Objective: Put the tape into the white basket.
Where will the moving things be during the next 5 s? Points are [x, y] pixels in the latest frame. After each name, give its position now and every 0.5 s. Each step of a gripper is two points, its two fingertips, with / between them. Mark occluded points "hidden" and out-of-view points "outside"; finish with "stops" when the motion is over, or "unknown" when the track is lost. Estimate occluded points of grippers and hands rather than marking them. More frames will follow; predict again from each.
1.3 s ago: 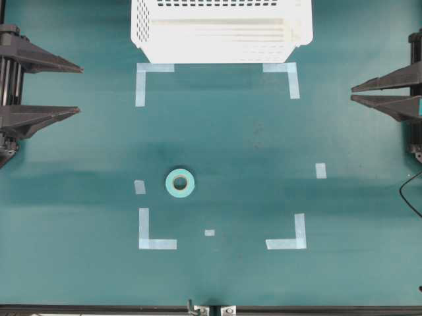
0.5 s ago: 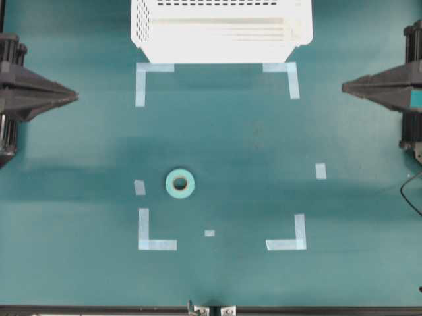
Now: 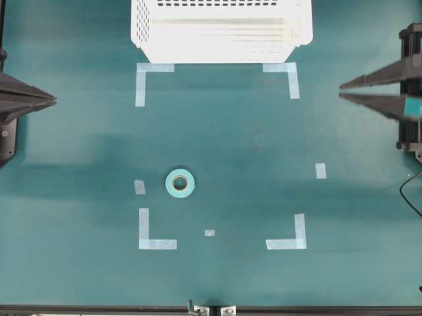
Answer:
left gripper: [56, 98]/[56, 103] [58, 105]/[58, 109] [61, 111]/[61, 115] [62, 117]/[62, 120] stops
right gripper: [340, 87]/[339, 95] [321, 80]/[320, 102] [302, 73]/[301, 110] [281, 69]/[281, 117] [254, 80]/[254, 125] [228, 90]/[227, 132] [212, 96]/[210, 135] [205, 111]/[203, 149] [202, 135]/[198, 172] [197, 147]/[194, 183] [192, 158]/[190, 195]

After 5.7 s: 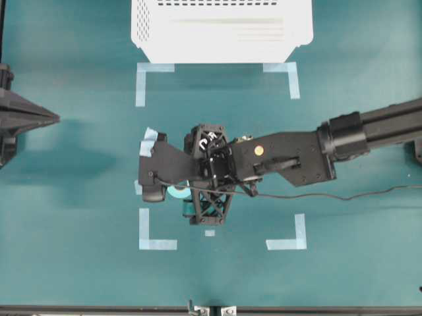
teal tape roll: [180, 183] [180, 183] [180, 183] [180, 183] [180, 183] [180, 183] [181, 180] [184, 175] [187, 171] [191, 168] [191, 123]
right gripper: [185, 167]/[182, 203] [184, 168]/[181, 204] [176, 164]/[173, 198] [177, 169]/[176, 202] [178, 168]/[177, 201] [179, 167]/[178, 199] [180, 167]/[179, 194] [183, 161]/[182, 190] [187, 155]/[185, 186] [189, 152]/[188, 183] [190, 107]/[189, 138]

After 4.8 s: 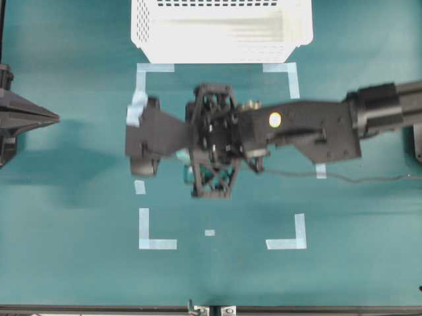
teal tape roll: [191, 148] [192, 86] [203, 24] [206, 19] [209, 14] [215, 30] hidden hidden hidden [215, 30] [215, 30]
right gripper: [190, 132]/[189, 164] [191, 71]/[189, 102] [204, 8]/[199, 39] [207, 4]/[202, 33] [210, 1]/[205, 28] [208, 12]/[202, 45] [197, 47]/[194, 87] [196, 67]/[193, 110] [205, 70]/[204, 115] [232, 62]/[232, 109] [274, 68]/[274, 115]

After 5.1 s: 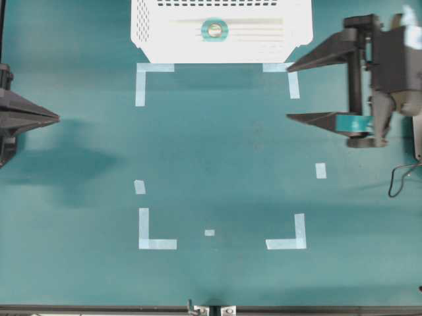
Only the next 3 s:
right gripper: [286, 70]/[286, 116] [336, 73]/[336, 117] [358, 80]/[357, 122] [367, 89]/[366, 128] [365, 95]/[364, 133] [362, 99]/[362, 137] [362, 100]/[362, 138]

